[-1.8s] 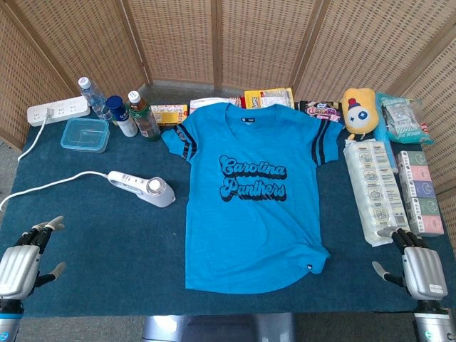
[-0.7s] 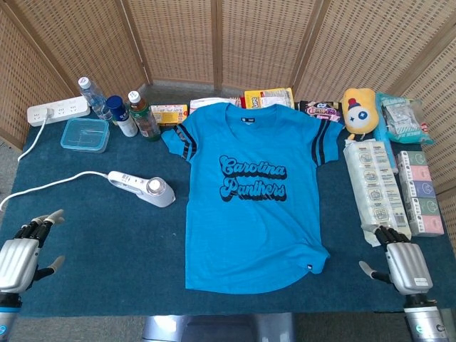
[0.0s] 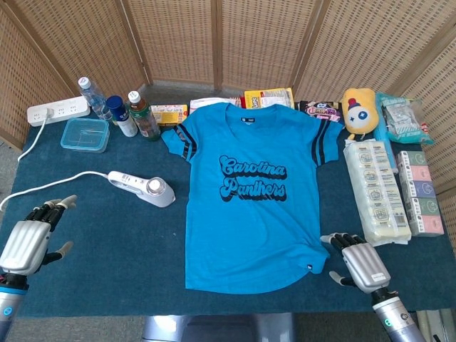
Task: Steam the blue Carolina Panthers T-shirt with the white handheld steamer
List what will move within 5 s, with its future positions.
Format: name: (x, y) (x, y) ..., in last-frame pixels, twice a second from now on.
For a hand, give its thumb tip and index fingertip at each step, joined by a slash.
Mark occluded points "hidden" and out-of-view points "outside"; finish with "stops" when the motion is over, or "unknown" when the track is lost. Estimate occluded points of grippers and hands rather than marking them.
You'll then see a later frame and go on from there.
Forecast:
left robot hand: (71, 243)/(76, 197) (74, 242)/(79, 195) (72, 243)/(76, 196) (71, 243)/(75, 196) (70, 239)/(75, 193) (72, 225)/(82, 181) (81, 211)/(92, 171) (101, 192)/(113, 158) (125, 187)/(140, 157) (136, 187)/(154, 156) (146, 189)/(161, 167)
right robot hand: (331, 273)/(321, 238) (318, 273)/(308, 239) (309, 269)/(300, 243) (307, 265)/(302, 247) (305, 261)/(303, 250) (303, 258)/(303, 249) (305, 257)/(305, 248) (306, 255)/(306, 246) (307, 253)/(308, 244) (309, 252)/(310, 243) (310, 251)/(311, 242)

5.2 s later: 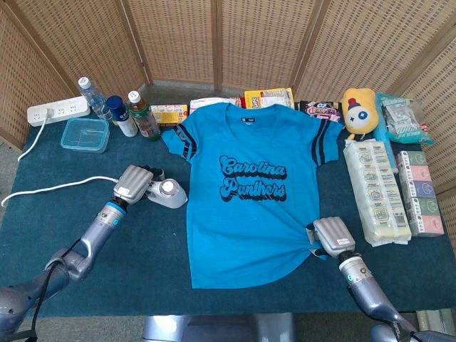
white handheld steamer: (156, 192) (149, 199) (145, 192) (168, 192) (200, 204) (218, 217) (220, 228) (212, 234) (197, 209) (194, 197) (215, 204)
left robot hand: (150, 191)/(162, 175) (140, 199)/(150, 184) (135, 194)/(144, 177) (158, 192)/(168, 176) (191, 203)/(201, 188) (210, 216)/(221, 203) (212, 226)/(224, 214) (204, 232)/(217, 220) (189, 207)/(199, 193) (185, 197)/(195, 181) (208, 204)/(218, 189)
right robot hand: (311, 250)/(311, 242) (311, 249)/(312, 241) (310, 250)/(310, 241) (307, 249)/(308, 241) (309, 248)/(312, 240) (312, 250)/(314, 241) (311, 254)/(312, 245) (305, 259)/(307, 252) (305, 259)/(307, 252) (308, 258)/(310, 250) (308, 258)/(311, 250)

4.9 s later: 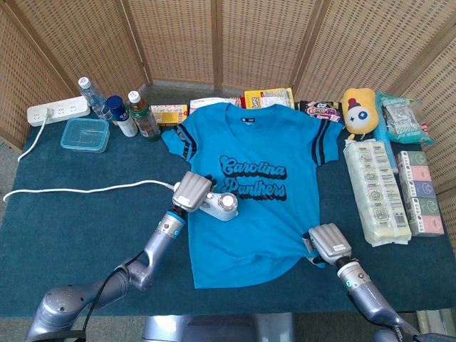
white handheld steamer: (211, 202) (232, 216) (241, 233) (229, 249) (214, 246) (203, 217) (205, 201) (222, 206) (239, 221) (225, 231) (176, 201)
left robot hand: (204, 202)/(214, 186) (224, 215)/(234, 200) (232, 231)/(245, 217) (222, 247)/(237, 234) (206, 243)/(221, 229) (195, 216)/(207, 200) (197, 201)/(207, 185) (214, 205)/(225, 190) (232, 219)/(243, 206) (217, 227)/(231, 213) (165, 201)/(176, 184)
right robot hand: (308, 258)/(310, 250) (311, 258)/(313, 250) (311, 258)/(313, 250) (309, 259)/(311, 252) (307, 260)/(309, 252) (310, 259)/(312, 251) (313, 257)/(315, 249) (316, 256)/(318, 249) (318, 256)/(320, 249) (315, 256)/(317, 249) (313, 258)/(315, 250)

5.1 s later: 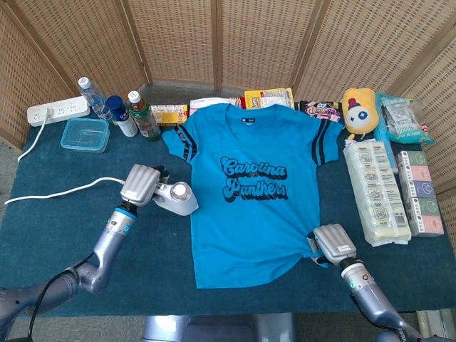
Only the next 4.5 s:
white handheld steamer: (166, 195) (149, 182) (160, 182) stops
left robot hand: (155, 195)/(165, 178) (139, 185)/(145, 166) (150, 185)/(157, 167) (150, 187)/(160, 164) (147, 187)/(159, 149) (148, 190)/(159, 150) (146, 192)/(155, 156) (129, 198)/(132, 160) (101, 208)/(97, 166) (62, 230)/(60, 196)
right robot hand: (312, 258)/(314, 250) (313, 256)/(315, 249) (314, 255)/(316, 247) (313, 254)/(315, 247) (312, 254)/(313, 247) (311, 254)/(312, 246) (310, 254)/(311, 245) (312, 255)/(309, 240) (318, 258)/(310, 229) (330, 250)/(325, 224)

